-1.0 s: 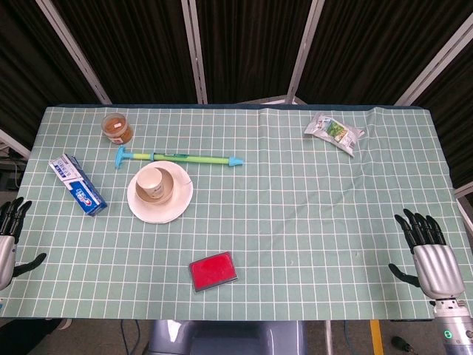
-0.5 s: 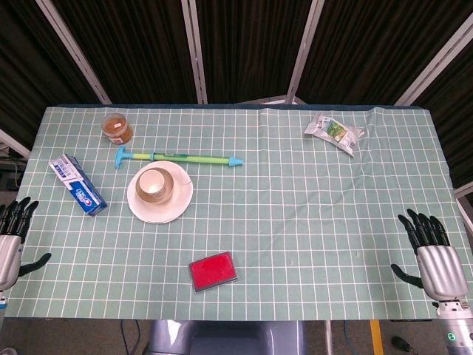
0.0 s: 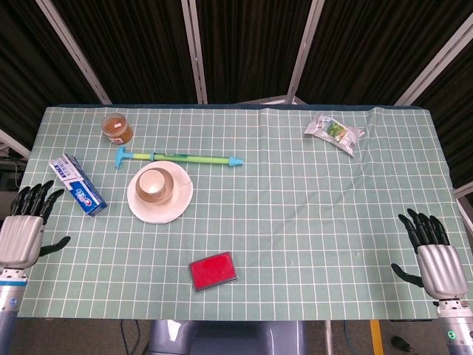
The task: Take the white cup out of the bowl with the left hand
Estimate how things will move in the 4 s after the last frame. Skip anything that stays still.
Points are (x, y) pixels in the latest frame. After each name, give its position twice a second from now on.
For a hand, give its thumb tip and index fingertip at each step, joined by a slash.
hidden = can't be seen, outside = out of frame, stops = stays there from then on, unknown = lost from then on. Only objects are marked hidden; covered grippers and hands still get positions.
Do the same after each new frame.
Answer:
white paper cup: (152, 183) (152, 183) (152, 183) (152, 183) (152, 180) (134, 201) (122, 237) (127, 243) (131, 236)
left hand: (69, 238)/(64, 191) (112, 207)/(113, 186) (139, 201)/(140, 185) (147, 197)/(148, 185) (145, 195)/(145, 188) (124, 216)/(126, 211) (110, 251)/(112, 247) (114, 259)/(119, 250) (117, 254)/(126, 237)
right hand: (392, 264)/(399, 215) (391, 264)/(398, 214) (395, 263)/(404, 213) (397, 262)/(407, 211) (398, 261)/(408, 211) (397, 262)/(407, 211) (393, 262)/(402, 213) stops

